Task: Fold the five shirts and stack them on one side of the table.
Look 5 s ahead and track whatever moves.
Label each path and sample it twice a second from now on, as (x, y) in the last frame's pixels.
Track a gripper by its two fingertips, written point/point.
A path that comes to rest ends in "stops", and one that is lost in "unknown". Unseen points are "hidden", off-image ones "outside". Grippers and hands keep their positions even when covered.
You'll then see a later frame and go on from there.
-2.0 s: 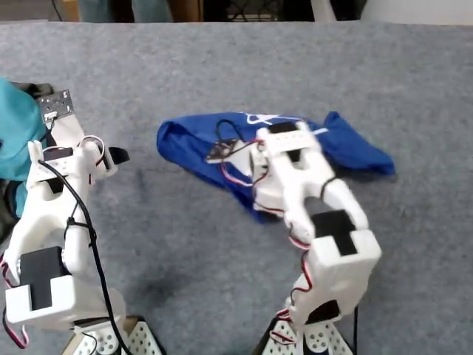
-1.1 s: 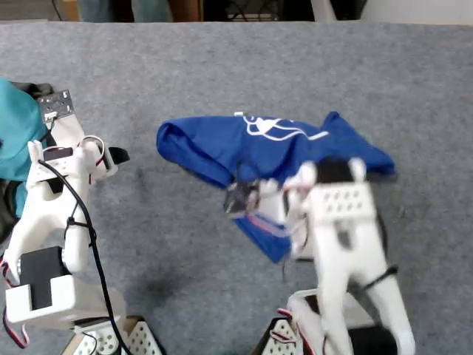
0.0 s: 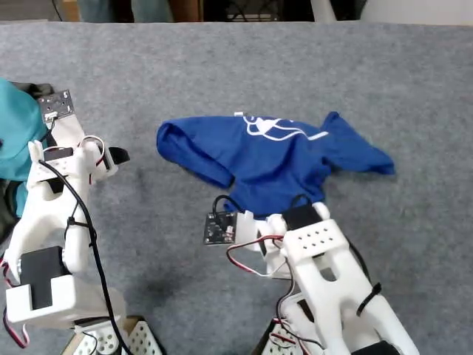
blue T-shirt with white print: (272, 168) (272, 168) (272, 168) (272, 167) (277, 164) (295, 169) (300, 174) (298, 177) stops
left gripper: (92, 167)/(129, 157) (92, 167)/(129, 157) (92, 167)/(129, 157) (92, 167)/(129, 157) (96, 166)/(134, 156) (119, 160)/(160, 153) (173, 180)/(208, 193) (205, 194)/(233, 217) (204, 191)/(227, 209) (198, 187)/(215, 200) (195, 186)/(207, 197)
right gripper: (290, 268)/(291, 245) (289, 268)/(290, 245) (285, 257)/(286, 239) (284, 244)/(285, 235) (301, 224)/(303, 218) (386, 197)/(391, 193) (406, 202)/(412, 199) (382, 222)/(388, 220) (372, 228)/(378, 227) stops

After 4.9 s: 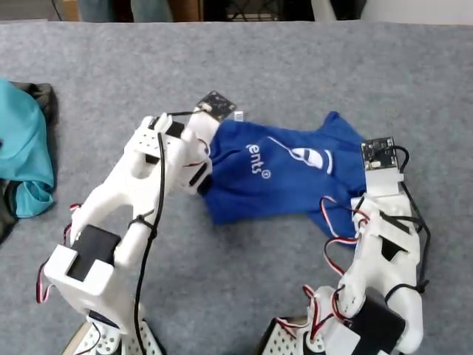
blue T-shirt with white print: (296, 175) (296, 175) (296, 175) (296, 174) (296, 174) (296, 174) (299, 171) (305, 149) (288, 165) (267, 169) (251, 137)
left gripper: (194, 183)/(206, 192) (198, 199)/(212, 214) (202, 214)/(217, 237) (205, 216)/(216, 233) (208, 219)/(215, 230) (211, 221)/(214, 226) (204, 196)/(208, 201) (165, 128)/(171, 132) (81, 123)/(90, 128) (43, 113)/(54, 118) (89, 71)/(97, 73)
right gripper: (372, 228)/(378, 227) (372, 228)/(378, 227) (372, 228)/(378, 227) (372, 228)/(378, 227) (372, 228)/(378, 227) (372, 228)/(378, 227) (383, 213)/(390, 212) (431, 126)/(439, 125) (457, 77)/(463, 75) (441, 45)/(447, 43) (376, 20)/(383, 19)

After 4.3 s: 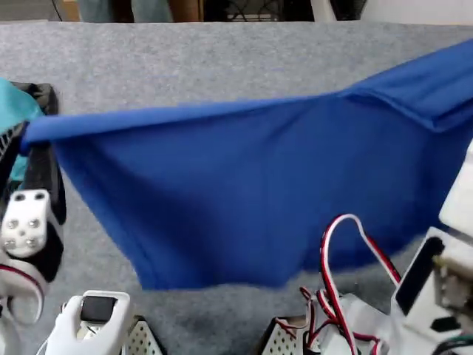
blue T-shirt with white print: (273, 181) (257, 150) (241, 118) (242, 132) (245, 149) (246, 163) (244, 165) stops
left gripper: (24, 130)/(36, 136) (71, 88)/(80, 91) (117, 45)/(124, 46) (125, 90)/(131, 91) (128, 141)/(133, 143) (130, 184)/(135, 188) (129, 196)/(137, 202) (117, 193)/(134, 207) (97, 165)/(105, 166) (116, 149)/(127, 146) (116, 146)/(125, 143)
right gripper: (467, 55)/(472, 53) (402, 30)/(408, 29) (338, 5)/(344, 4) (335, 55)/(341, 52) (341, 126)/(347, 122) (346, 191)/(350, 185) (342, 220)/(347, 214) (345, 212)/(350, 205) (350, 174)/(362, 162) (332, 137)/(347, 131) (330, 138)/(341, 134)

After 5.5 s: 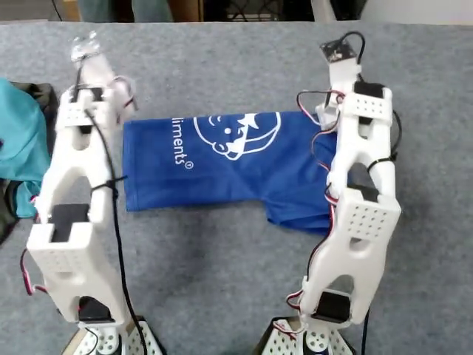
blue T-shirt with white print: (244, 166) (244, 165) (243, 165) (243, 165) (242, 165) (242, 165) (242, 165) (242, 165) (242, 165) (241, 163) (236, 158)
left gripper: (113, 122)/(126, 118) (136, 127)/(147, 124) (129, 123)/(138, 120) (118, 124)/(127, 120) stops
right gripper: (332, 132)/(343, 129) (336, 131)/(347, 128) (341, 128)/(351, 125) (350, 131)/(360, 124) (343, 181)/(353, 172) (341, 229)/(351, 221) (350, 229)/(358, 220) (332, 227)/(336, 215) (316, 228)/(318, 217) (311, 206)/(313, 198) (303, 172)/(305, 164)

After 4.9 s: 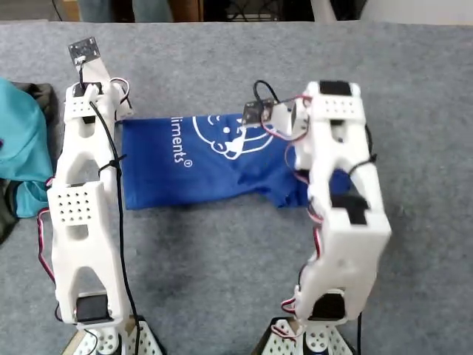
left gripper: (116, 124)/(124, 121) (116, 124)/(124, 121) (116, 124)/(124, 121) (116, 124)/(124, 121) (116, 124)/(124, 121) (116, 124)/(124, 121) (116, 124)/(124, 121) (116, 124)/(124, 121) (111, 121)/(119, 117) (106, 117)/(115, 113) (101, 113)/(110, 109)
right gripper: (305, 176)/(307, 169) (293, 154)/(296, 146) (303, 121)/(307, 110) (310, 161)/(316, 151) (281, 164)/(286, 155) (279, 133)/(285, 124) (316, 128)/(323, 120) (320, 140)/(327, 132) (327, 144)/(335, 136) (335, 148)/(343, 140) (342, 152)/(351, 143)

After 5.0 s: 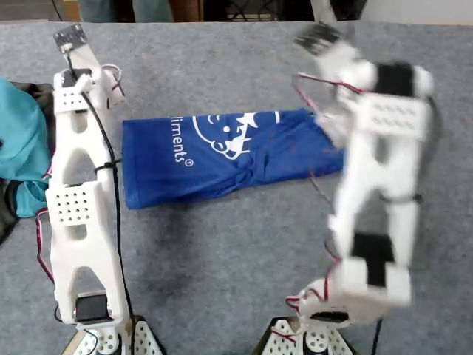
blue T-shirt with white print: (232, 153) (232, 153) (232, 153) (232, 153) (228, 153) (222, 152) (216, 151) (230, 150) (242, 149) stops
left gripper: (101, 113)/(110, 109) (101, 137)/(119, 134) (100, 162)/(128, 159) (114, 169)/(142, 167) (130, 163)/(153, 161) (146, 150)/(161, 150) (161, 137)/(169, 138) (216, 140)/(223, 141) (261, 148)/(267, 149) (273, 151)/(282, 153) (254, 126)/(290, 124)
right gripper: (342, 152)/(351, 143) (359, 185)/(368, 181) (376, 219)/(385, 219) (379, 226)/(389, 226) stops

